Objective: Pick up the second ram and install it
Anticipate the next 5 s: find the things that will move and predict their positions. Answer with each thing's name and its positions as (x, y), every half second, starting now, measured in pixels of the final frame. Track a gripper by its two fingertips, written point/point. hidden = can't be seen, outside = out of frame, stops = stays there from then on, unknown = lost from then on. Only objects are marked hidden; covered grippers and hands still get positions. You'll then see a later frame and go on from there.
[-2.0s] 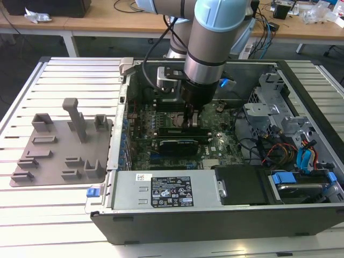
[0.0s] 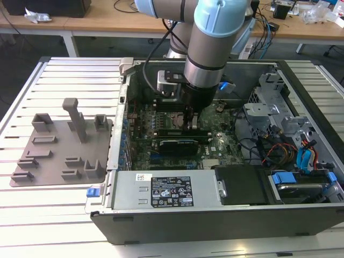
gripper: (185, 132)/(185, 133) (186, 126)/(186, 129) (187, 120)/(187, 120) (187, 120)/(187, 120) (193, 122)/(193, 122) (203, 127)/(203, 127) (203, 130)/(203, 130) (195, 128)/(195, 128) (179, 129)/(179, 129) (170, 129)/(170, 130) (170, 130)/(170, 130)

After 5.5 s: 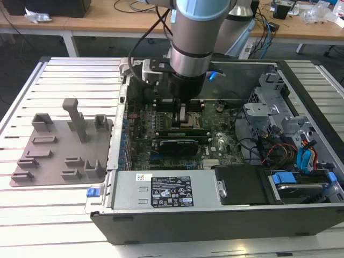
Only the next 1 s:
gripper: (173, 125)/(173, 125) (184, 124)/(184, 124) (186, 117)/(186, 117)

